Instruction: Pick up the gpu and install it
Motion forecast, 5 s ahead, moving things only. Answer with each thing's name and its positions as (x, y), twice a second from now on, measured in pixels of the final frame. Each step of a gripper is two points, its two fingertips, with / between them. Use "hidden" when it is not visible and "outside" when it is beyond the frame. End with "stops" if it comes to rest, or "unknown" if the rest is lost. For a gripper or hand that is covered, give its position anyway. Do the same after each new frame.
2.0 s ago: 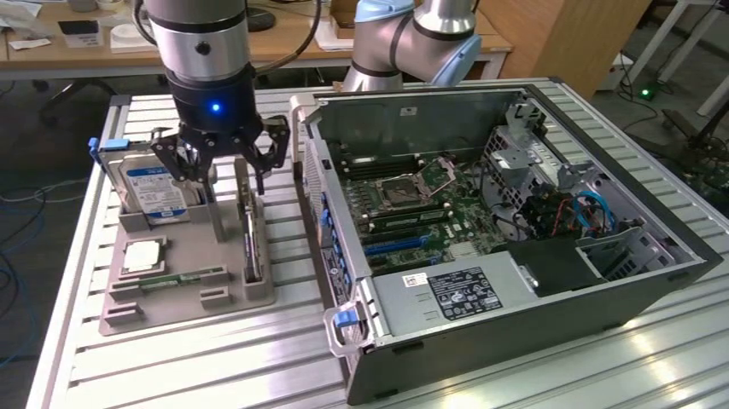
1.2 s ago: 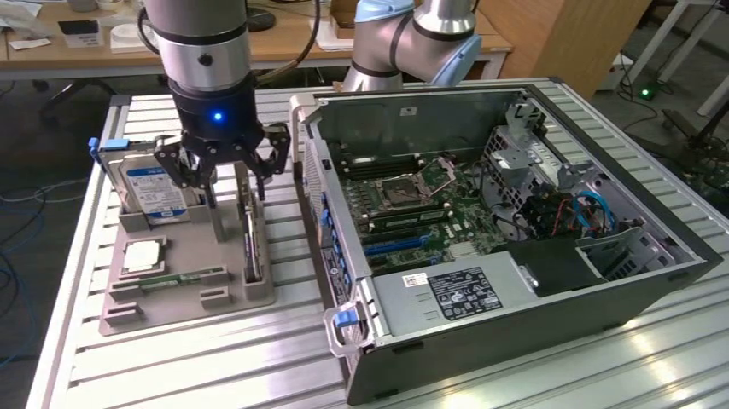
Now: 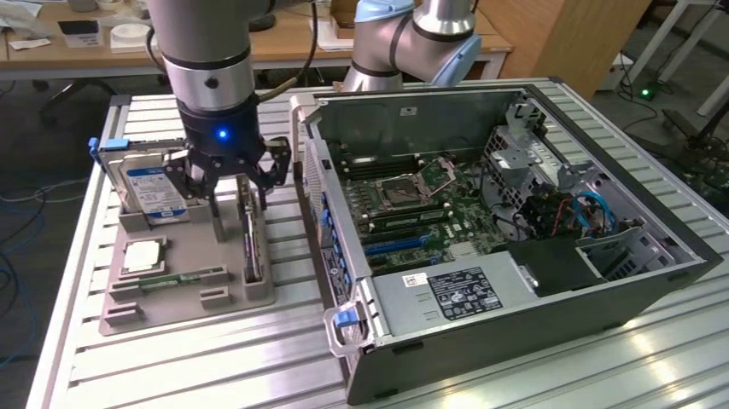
gripper: (261, 206)/(218, 213) (261, 208)/(219, 214) (262, 212)/(220, 218) (262, 216)/(221, 222) (263, 221)/(222, 226) (265, 224)/(224, 229) (266, 228)/(226, 232) (267, 232)/(227, 236) (267, 236)/(228, 240) stops

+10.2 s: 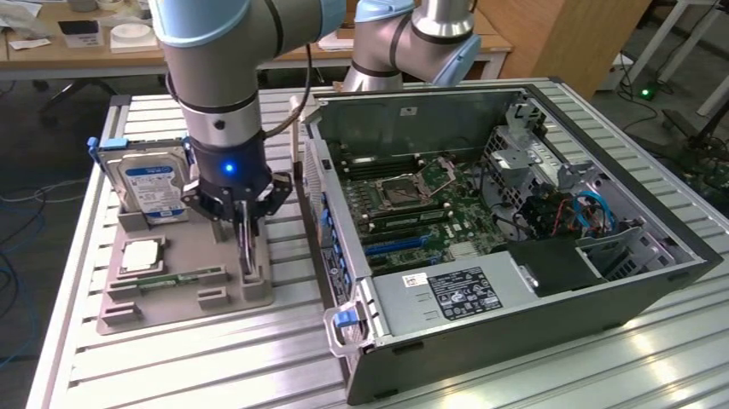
slim graphics card: (246, 229) (245, 225) (244, 220) (243, 216) (242, 211) (241, 208) (240, 205) (239, 202) (239, 201) stops
gripper: (254, 232)/(240, 234) (253, 228)/(239, 229) (252, 223)/(238, 224) (251, 217)/(237, 218) (250, 211)/(236, 213) (250, 206)/(235, 208) (250, 208)/(235, 209) (249, 204)/(234, 206) stops

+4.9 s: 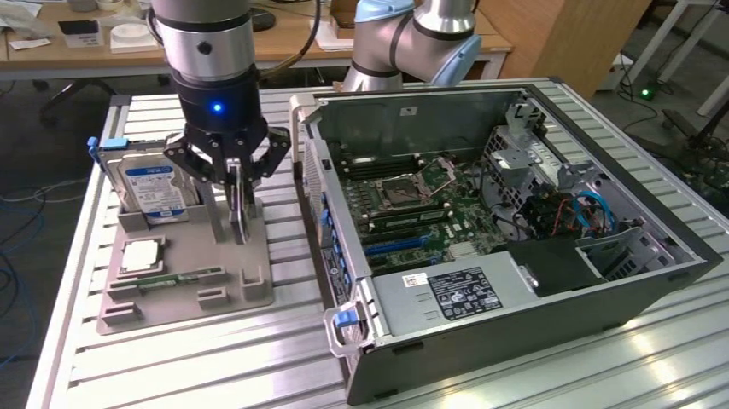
slim graphics card: (238, 197) (238, 194) (238, 191) (238, 189) (237, 187) (236, 185) (235, 181) (234, 177) (233, 174) (233, 168) (232, 162)
gripper: (248, 200)/(233, 201) (248, 196)/(232, 198) (248, 194)/(232, 195) (247, 192)/(232, 194) (247, 190)/(231, 191) (246, 187)/(231, 188) (246, 184)/(230, 185) (245, 180)/(229, 181) (245, 176)/(228, 177) (244, 171)/(227, 172) (243, 164)/(226, 165)

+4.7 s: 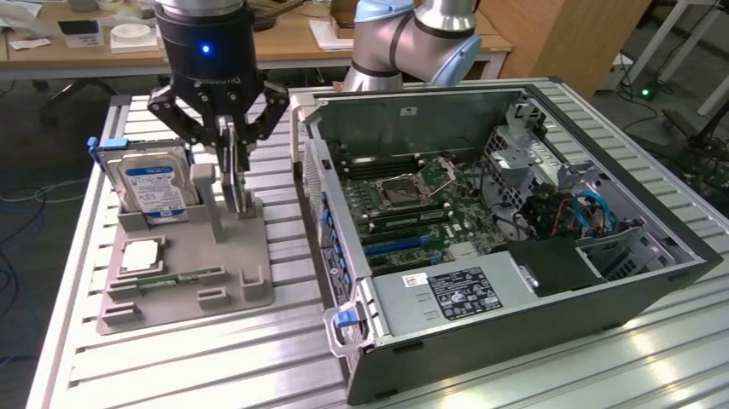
slim graphics card: (232, 166) (232, 159) (230, 151) (229, 143) (227, 131) (225, 122) (223, 116) (223, 116) (225, 116) stops
gripper: (244, 168)/(227, 169) (242, 161)/(225, 162) (241, 155)/(224, 156) (240, 146)/(222, 147) (238, 134)/(220, 135) (236, 122)/(217, 122) stops

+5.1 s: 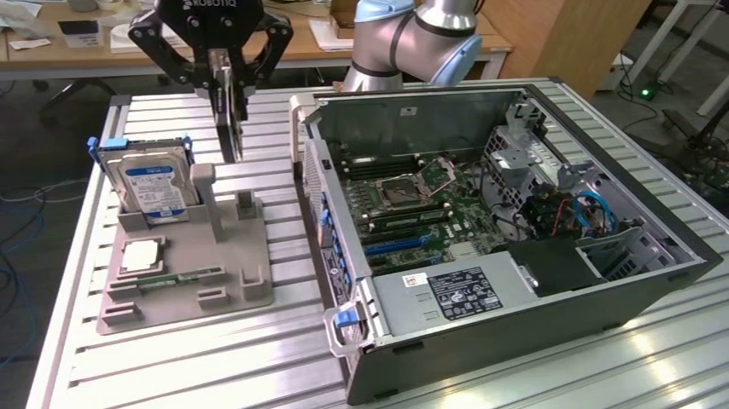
slim graphics card: (230, 115) (236, 114) (242, 114) (249, 113) (255, 113) (262, 112) (268, 112) (275, 111) (281, 110) (288, 110) (295, 109)
gripper: (240, 118)/(222, 119) (246, 118)/(227, 119) (252, 117)/(233, 119) (258, 117)/(240, 118) (264, 117)/(246, 118) (270, 116)/(252, 117) (276, 116)/(258, 117) (281, 116)/(263, 117) (286, 116)/(269, 117) (292, 115)/(274, 116) (298, 115)/(281, 116)

